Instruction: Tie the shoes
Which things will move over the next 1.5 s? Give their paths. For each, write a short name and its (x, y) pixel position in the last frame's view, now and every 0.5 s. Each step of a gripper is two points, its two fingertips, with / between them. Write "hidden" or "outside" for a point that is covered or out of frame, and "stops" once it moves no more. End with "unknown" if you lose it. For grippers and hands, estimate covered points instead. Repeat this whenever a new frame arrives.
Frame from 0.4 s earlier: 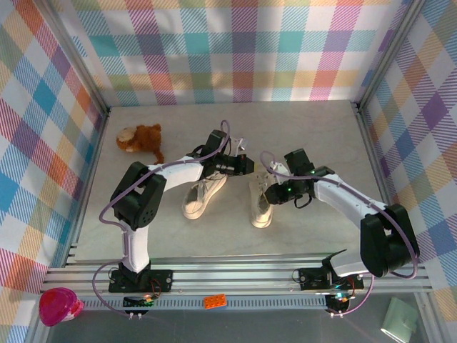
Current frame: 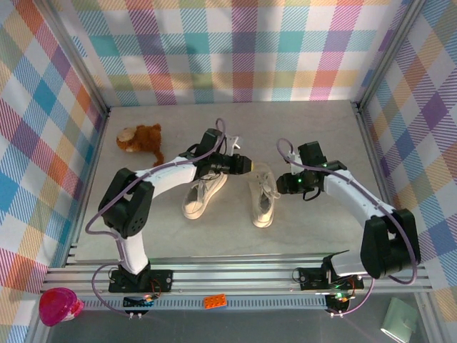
robot's left gripper: (247, 166)/(252, 166) (178, 152)/(199, 153) (150, 174)/(173, 174) (150, 171)/(173, 170)
robot's right gripper: (279, 188)/(288, 187) (295, 180)/(321, 177) (306, 175)/(331, 175) (299, 169)/(321, 168)

